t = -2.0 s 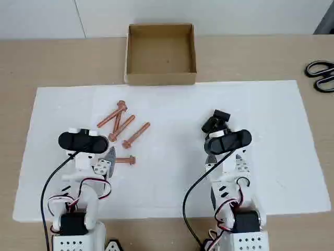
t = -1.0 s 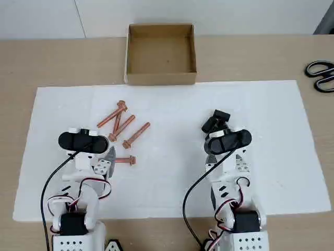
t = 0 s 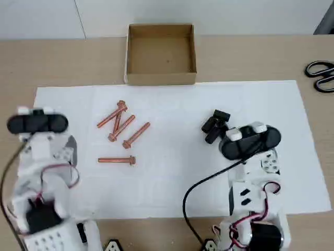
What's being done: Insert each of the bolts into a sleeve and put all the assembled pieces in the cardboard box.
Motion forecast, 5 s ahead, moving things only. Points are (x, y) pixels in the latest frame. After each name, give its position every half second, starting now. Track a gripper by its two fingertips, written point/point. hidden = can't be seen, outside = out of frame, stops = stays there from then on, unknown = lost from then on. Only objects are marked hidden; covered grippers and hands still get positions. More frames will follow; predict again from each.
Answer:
black sleeve: (229, 134) (229, 134) (229, 134) (229, 134) (229, 134) (229, 134) (229, 134) (230, 136) (231, 139) (230, 142) (224, 145)
black sleeve: (209, 124) (209, 124) (209, 124) (209, 124) (209, 124) (208, 124) (207, 124) (202, 121) (197, 117) (193, 115) (193, 115)
black sleeve: (220, 125) (220, 125) (220, 125) (220, 125) (220, 125) hidden (218, 124) (216, 123) (214, 122) stops
left gripper: (62, 135)/(72, 136) (77, 133)/(90, 135) (93, 131)/(107, 133) (97, 131)/(112, 134) (97, 131)/(112, 133) (97, 131)/(112, 133) (97, 131)/(112, 133) (97, 132)/(112, 134) (97, 133)/(112, 135) stops
right gripper: (235, 145)/(247, 142) (233, 138)/(246, 140) (230, 132)/(244, 137) (231, 129)/(247, 138) (226, 128)/(243, 137) (221, 127)/(237, 136) (220, 127)/(239, 137) (221, 131)/(240, 138) (223, 134)/(241, 140) (222, 138)/(239, 142) (217, 142)/(233, 144)

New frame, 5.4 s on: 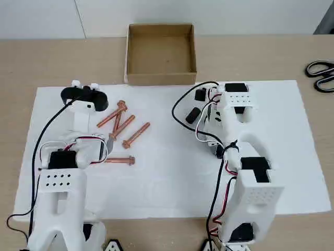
copper bolt: (117, 160) (117, 160) (117, 160) (117, 160) (117, 160) (117, 160) (117, 160) (117, 160) (117, 157) (118, 154) (118, 145)
black sleeve: (220, 148) (220, 148) (221, 149) (225, 142) (226, 140) (226, 142) (226, 143) stops
left gripper: (98, 134)/(112, 138) (98, 134)/(112, 138) (91, 134)/(111, 137) (87, 137)/(112, 141) (97, 139)/(122, 150) (105, 138)/(122, 156) (112, 139)/(120, 158) (116, 145)/(121, 162) (118, 149)/(120, 161) (120, 150)/(121, 157) (120, 140)/(123, 146)
right gripper: (214, 146)/(229, 145) (214, 146)/(226, 145) (215, 147)/(227, 146) (219, 141)/(231, 139) (220, 139)/(232, 138) (220, 141)/(232, 139) (220, 142)/(232, 140) stops

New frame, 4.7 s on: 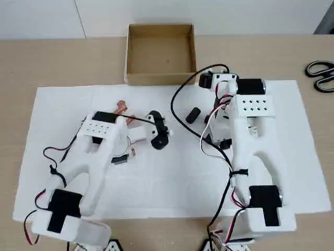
copper bolt: (118, 153) (118, 139) (104, 144) (93, 150) (94, 152) (94, 153) (95, 154) (90, 146) (78, 125) (94, 100) (120, 102)
left gripper: (120, 150)/(122, 156) (119, 133)/(124, 139) (103, 137)/(110, 141) (92, 143)/(98, 145) (92, 145)/(99, 148) (93, 147)/(100, 149) (94, 147)/(101, 149) (88, 139)/(95, 141) (75, 118)/(82, 119) (90, 96)/(101, 98) (116, 98)/(127, 100)
right gripper: (220, 143)/(232, 141) (220, 145)/(232, 143) (220, 145)/(232, 143) (220, 145)/(232, 143) (220, 145)/(232, 143) (220, 145)/(232, 143) (220, 145)/(232, 143) (220, 145)/(232, 143) (237, 119)/(250, 117) (240, 132)/(253, 129) (213, 138)/(225, 134)

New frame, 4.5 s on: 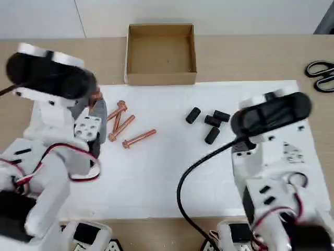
copper bolt: (94, 100) (120, 102) (145, 103) (161, 104) (162, 107) (163, 111) (167, 117) (170, 126) (171, 136) hidden hidden
left gripper: (90, 96)/(101, 98) (116, 98)/(127, 100) (141, 100)/(152, 102) (157, 102)/(168, 103) (158, 104)/(169, 106) (159, 108)/(170, 109) (163, 115)/(173, 116) (166, 124)/(176, 126) (166, 133)/(176, 136) (158, 135)/(174, 141) (148, 134)/(172, 143)
right gripper: (240, 132)/(253, 129) (213, 138)/(225, 134) (185, 143)/(196, 138) (169, 146)/(179, 141) (169, 146)/(179, 140) (169, 145)/(180, 140) (169, 145)/(179, 140) (170, 145)/(180, 139) (169, 145)/(180, 139) (170, 145)/(181, 139) (173, 144)/(184, 139)

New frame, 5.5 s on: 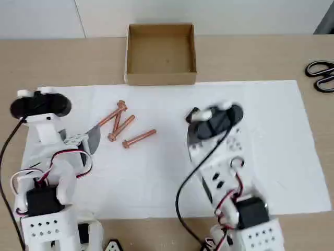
left gripper: (65, 129)/(99, 125) (63, 131)/(97, 126) (63, 131)/(97, 127) (64, 134)/(98, 129) (65, 135)/(98, 130) (65, 135)/(98, 130) (65, 136)/(98, 131) (65, 137)/(99, 132) (67, 141)/(100, 136) stops
right gripper: (193, 123)/(204, 119) (184, 36)/(194, 32) (180, 43)/(189, 40) (176, 47)/(188, 43) (171, 42)/(195, 36) (183, 41)/(210, 36) (198, 66)/(226, 65) (214, 97)/(242, 102) (213, 121)/(238, 133) (209, 129)/(233, 142) (207, 128)/(229, 141)

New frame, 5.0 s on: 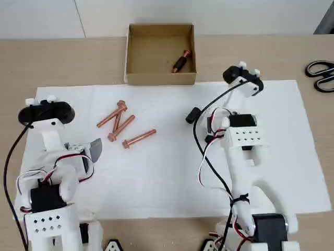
black sleeve: (212, 135) (212, 136) (212, 136) (211, 136) (215, 129) (219, 123) (223, 125) (223, 125) stops
left gripper: (68, 143)/(101, 138) (68, 144)/(101, 139) (69, 145)/(101, 140) (69, 145)/(102, 141) (67, 143)/(100, 139) (67, 138)/(102, 136) (83, 128)/(117, 129) (92, 116)/(120, 124) (117, 119)/(138, 134) (128, 125)/(142, 138) (134, 131)/(143, 139)
right gripper: (207, 128)/(229, 141) (207, 129)/(225, 141) (206, 131)/(221, 140) (206, 133)/(217, 140) (210, 125)/(221, 131) (214, 120)/(225, 124) (217, 124)/(229, 123) (218, 124)/(230, 123) stops

